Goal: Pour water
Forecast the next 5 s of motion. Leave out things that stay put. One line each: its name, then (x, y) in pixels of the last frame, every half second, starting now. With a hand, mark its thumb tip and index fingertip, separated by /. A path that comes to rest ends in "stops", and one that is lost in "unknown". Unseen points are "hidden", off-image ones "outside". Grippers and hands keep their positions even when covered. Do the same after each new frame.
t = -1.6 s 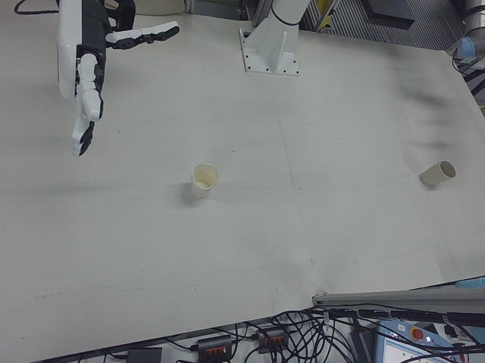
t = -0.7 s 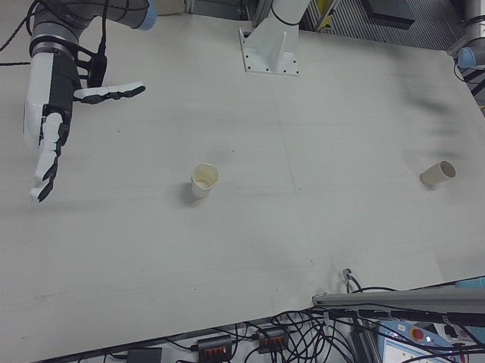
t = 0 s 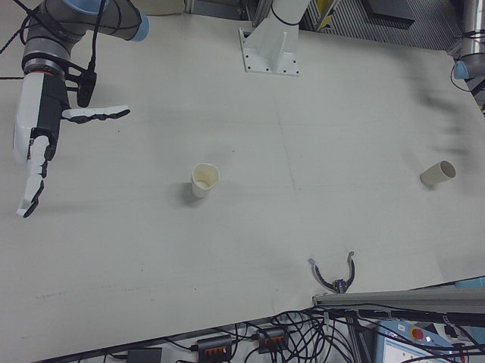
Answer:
left robot hand: (130, 110)/(27, 204) (133, 112)/(35, 206) (136, 114)/(44, 207) (140, 115)/(52, 209) (143, 114)/(57, 208) (145, 113)/(62, 207) (147, 112)/(67, 207) (149, 113)/(70, 207) (150, 114)/(74, 207) (159, 120)/(92, 210) (176, 130)/(123, 215)
right robot hand: outside outside outside (452, 142)/(482, 192) (443, 145)/(472, 196) (434, 149)/(462, 200) (429, 153)/(453, 200) (428, 158)/(446, 194) (427, 163)/(439, 189) (428, 165)/(436, 185) (430, 165)/(438, 183)

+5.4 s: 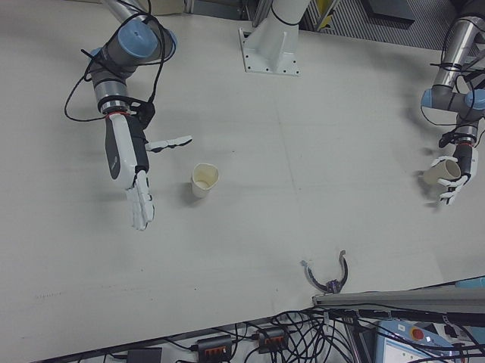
white paper cup: (204, 180) (204, 180) (204, 180) (204, 180) (204, 180) (204, 180) (204, 180) (204, 180) (208, 177) (214, 174) (215, 168)
beige paper cup: (442, 172) (444, 170) (445, 168) (445, 167) (445, 167) (445, 167) (445, 167) (445, 167) (445, 167) (445, 167) (437, 164)
left robot hand: (192, 139)/(150, 220) (202, 146)/(165, 214) (209, 152)/(176, 210) (210, 154)/(178, 210) (213, 157)/(181, 212) (218, 160)/(187, 215) (219, 161)/(192, 215) (221, 162)/(198, 215) (226, 161)/(208, 204) (233, 159)/(220, 188) (236, 154)/(223, 181)
right robot hand: (432, 165)/(439, 181) (434, 162)/(441, 178) (435, 160)/(442, 176) (435, 160)/(442, 176) (435, 160)/(442, 175) (435, 160)/(442, 175) (435, 160)/(442, 175) (436, 160)/(442, 175) (436, 160)/(443, 175) (436, 159)/(443, 175) (427, 156)/(433, 172)

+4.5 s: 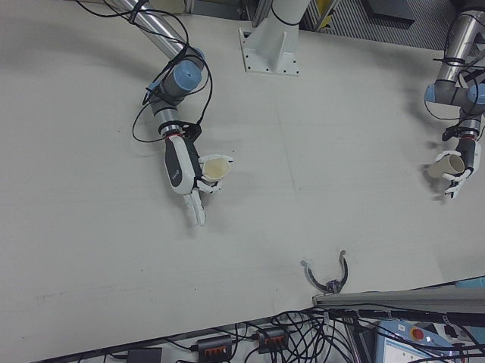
white paper cup: (214, 174) (215, 168) (216, 162) (215, 161) (227, 151) (262, 124) (297, 97) (303, 87) (297, 83) (291, 81) (269, 102)
beige paper cup: (446, 167) (437, 164) (428, 162) (397, 154) (363, 146) (333, 138) (304, 129) (294, 126) (291, 124) (290, 122) (317, 133)
left robot hand: (233, 160)/(220, 188) (236, 154)/(223, 182) (240, 149)/(226, 175) (239, 152)/(226, 175) (250, 146)/(240, 167) (285, 120)/(279, 141) (320, 95)/(319, 115) (326, 84)/(327, 103) (319, 79)/(321, 97) (312, 74)/(315, 92) (280, 91)/(289, 120)
right robot hand: (436, 160)/(443, 175) (427, 156)/(433, 172) (418, 153)/(423, 169) (386, 144)/(389, 160) (354, 135)/(354, 151) (329, 126)/(324, 143) (304, 118)/(295, 135) (295, 114)/(284, 130) (292, 112)/(281, 125) (290, 110)/(279, 122) (312, 121)/(305, 134)

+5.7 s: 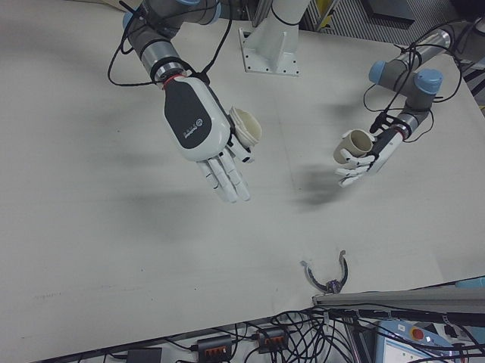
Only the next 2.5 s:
white paper cup: (239, 130) (237, 157) (236, 183) (268, 193) (297, 203) (312, 212)
beige paper cup: (353, 147) (402, 163) (449, 178) (453, 176) (457, 176) (460, 194)
left robot hand: (237, 114)/(252, 158) (241, 132)/(243, 172) (244, 148)/(235, 185) stops
right robot hand: (343, 136)/(342, 151) (393, 154)/(396, 170) (439, 172)/(447, 187) (443, 170)/(451, 184) (447, 169)/(458, 184) (450, 172)/(478, 198)

